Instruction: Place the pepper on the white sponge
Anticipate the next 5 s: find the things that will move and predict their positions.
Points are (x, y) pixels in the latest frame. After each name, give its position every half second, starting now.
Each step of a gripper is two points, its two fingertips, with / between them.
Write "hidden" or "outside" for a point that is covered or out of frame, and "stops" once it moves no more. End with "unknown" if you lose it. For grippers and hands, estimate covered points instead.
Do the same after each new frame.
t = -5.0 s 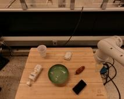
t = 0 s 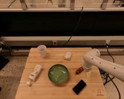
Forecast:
dark red pepper: (80, 70) (79, 69) (79, 68) (78, 67) (78, 66) (77, 64) (76, 63) (76, 62) (75, 61) (75, 60) (74, 59)
robot gripper: (88, 78)/(83, 70) (87, 76)/(82, 68) (86, 74)/(81, 67) (84, 72)/(80, 66) (83, 71)/(79, 65) (82, 69)/(77, 63) (81, 67)/(76, 62) (79, 65)/(75, 61) (78, 63)/(74, 60) (77, 62)/(73, 58) (76, 60)/(72, 57)

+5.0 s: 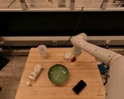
dark red pepper: (74, 59) (74, 59) (73, 58) (73, 58) (73, 58) (73, 58) (72, 58) (72, 58) stops
robot gripper: (76, 60)/(72, 57) (75, 60)/(72, 57) (75, 60)/(71, 57) (75, 60)/(71, 57) (75, 59)/(71, 57) (74, 59)/(71, 56) (74, 59)/(70, 56) (74, 59)/(70, 56) stops

